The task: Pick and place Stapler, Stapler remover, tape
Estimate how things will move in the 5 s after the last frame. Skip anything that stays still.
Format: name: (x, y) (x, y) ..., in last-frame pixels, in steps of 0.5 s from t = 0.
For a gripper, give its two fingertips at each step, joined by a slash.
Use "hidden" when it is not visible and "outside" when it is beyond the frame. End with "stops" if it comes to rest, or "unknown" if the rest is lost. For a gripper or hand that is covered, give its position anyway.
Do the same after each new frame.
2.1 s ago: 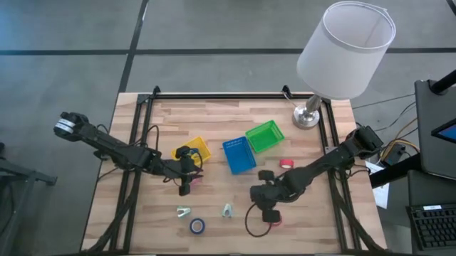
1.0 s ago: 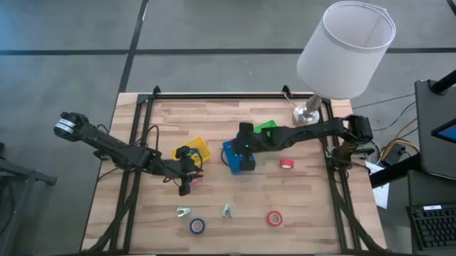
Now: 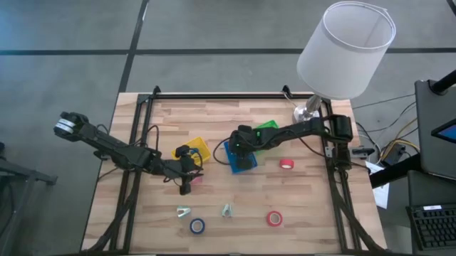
mint green staple remover: (184, 211) (184, 211) (184, 211) (184, 211) (184, 211) (184, 211) (184, 211) (191, 203) (202, 190) (210, 180) (211, 175)
robot's left gripper: (203, 169)/(203, 174) (203, 169)/(203, 174) (203, 170)/(203, 174) (202, 175)/(202, 179) (193, 199)/(193, 204) (183, 206)/(183, 211) (182, 209)/(182, 213) (187, 207)/(187, 209) (207, 187)/(207, 190) (208, 177)/(208, 179) (209, 172)/(210, 175)
robot's right gripper: (235, 151)/(236, 148) (235, 151)/(235, 146) (231, 175)/(230, 167) (237, 199)/(234, 191) (237, 199)/(235, 192) (237, 199)/(235, 192) (237, 199)/(235, 193) (236, 199)/(234, 193) (221, 190)/(222, 183) (215, 185)/(216, 178) (214, 176)/(216, 170)

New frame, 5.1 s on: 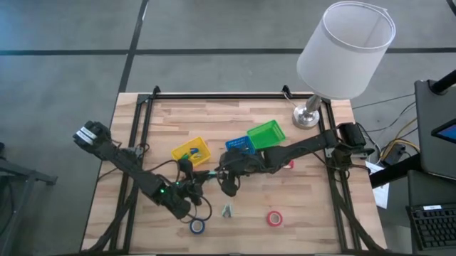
mint green staple remover: (212, 174) (212, 172) (213, 173) (221, 170) (231, 165) (236, 160) (238, 158) stops
robot's left gripper: (209, 171)/(209, 173) (209, 168)/(210, 171) (209, 168)/(211, 173) (208, 169)/(210, 174) (208, 169)/(209, 174) (208, 168)/(209, 174) (208, 168)/(209, 173) (208, 167)/(209, 172) (208, 167)/(210, 172) (209, 172)/(210, 178) (212, 188)/(212, 194)
robot's right gripper: (214, 175)/(215, 170) (215, 175)/(215, 173) (216, 175)/(216, 173) (225, 175)/(225, 173) (243, 157)/(243, 156) (244, 159)/(244, 158) (244, 160)/(243, 158) (245, 158)/(244, 154) (240, 159)/(240, 153) (237, 185)/(235, 178) (238, 214)/(234, 205)

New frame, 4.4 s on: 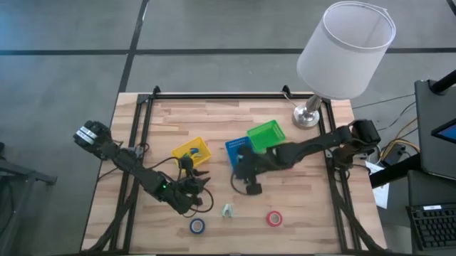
mint green staple remover: (227, 210) (227, 210) (227, 210) (227, 210) (227, 210) (227, 210) (234, 203) (246, 175) hidden hidden hidden
robot's left gripper: (209, 171)/(210, 177) (210, 180)/(211, 186) (219, 203)/(218, 208) (223, 206)/(221, 212) (223, 207)/(222, 213) (224, 206)/(223, 212) (224, 202)/(224, 208) (224, 199)/(224, 205) stops
robot's right gripper: (235, 178)/(234, 171) (239, 210)/(236, 201) (236, 214)/(231, 205) (228, 213)/(224, 205) (226, 212)/(222, 205) (224, 211)/(223, 208) (235, 205)/(234, 203) (251, 178)/(250, 176) (250, 161)/(249, 160) (249, 165)/(248, 163) (248, 167)/(247, 164)

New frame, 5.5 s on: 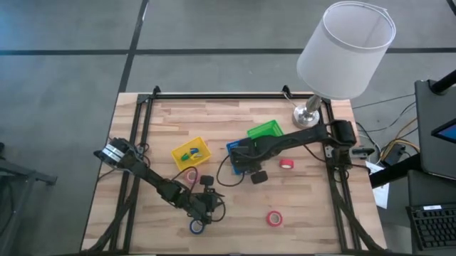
red tape roll: (286, 164) (286, 164) (286, 164) hidden hidden hidden (263, 139) (263, 141) (264, 142) (262, 146) (260, 148)
robot's right gripper: (249, 167)/(247, 162) (262, 164)/(262, 158) (284, 166)/(285, 157) (289, 169)/(289, 159) (285, 167)/(285, 163) (269, 150)/(269, 145) (264, 140)/(266, 135) (265, 147)/(266, 142) (268, 140)/(269, 133) (270, 148)/(270, 145) (267, 146)/(268, 140)

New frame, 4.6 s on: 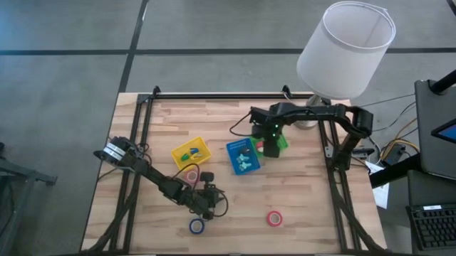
black staple remover: (245, 150) (240, 152) (236, 153) stops
red tape roll: (274, 218) (274, 218) (274, 218) (274, 218) (274, 218) (274, 218) (274, 218) (274, 218) (273, 207) hidden hidden
robot's left gripper: (224, 192)/(224, 197) (224, 192)/(224, 198) (225, 190)/(225, 196) (225, 189)/(225, 195) (225, 190)/(225, 195) (227, 190)/(227, 196) (232, 189)/(232, 195) stops
robot's right gripper: (266, 149)/(266, 145) (268, 143)/(270, 136) (265, 143)/(266, 137) (253, 144)/(254, 141) (261, 154)/(262, 150) (274, 194)/(274, 187) (276, 217)/(276, 209) (274, 212)/(274, 204) (274, 209)/(274, 208) (267, 158)/(268, 157) (272, 137)/(273, 135)

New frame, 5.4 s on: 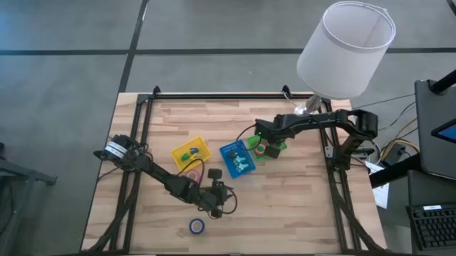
pink tape roll: (193, 177) (193, 177) (193, 177) hidden hidden hidden hidden (215, 171) (232, 150) (255, 144) (266, 144)
robot's left gripper: (233, 188)/(233, 194) (233, 187)/(233, 193) (225, 182)/(226, 188) (198, 180)/(200, 185) (194, 177)/(196, 182) (195, 177)/(198, 182) (196, 177)/(197, 181) (219, 175)/(220, 177) (237, 151)/(238, 153) (255, 145)/(255, 148) (263, 147)/(264, 149)
robot's right gripper: (273, 140)/(273, 138) (273, 143)/(275, 137) (263, 155)/(265, 149) (251, 179)/(251, 173) (248, 186)/(247, 179) (255, 188)/(255, 181) (255, 188)/(255, 182) (266, 191)/(266, 185) (278, 173)/(279, 169) (284, 165)/(286, 161) (285, 165)/(286, 161)

